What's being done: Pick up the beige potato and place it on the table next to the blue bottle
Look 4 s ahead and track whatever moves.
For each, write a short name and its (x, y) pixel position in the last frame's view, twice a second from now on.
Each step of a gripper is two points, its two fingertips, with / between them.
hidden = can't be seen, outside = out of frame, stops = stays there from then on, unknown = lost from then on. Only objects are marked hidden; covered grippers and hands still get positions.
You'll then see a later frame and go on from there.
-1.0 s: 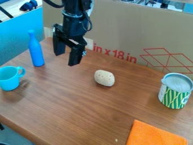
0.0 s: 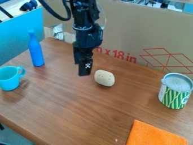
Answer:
beige potato: (104, 78) (104, 78) (105, 78) (113, 77) (109, 71) (91, 53) hidden hidden (58, 63)
black robot gripper: (79, 63)/(84, 75) (98, 61)/(97, 73) (105, 69)/(101, 82) (105, 74)/(103, 85) (98, 71)/(99, 80) (77, 57)/(82, 63) (58, 63)/(66, 69) (49, 69)/(60, 73) (47, 70)/(62, 75)

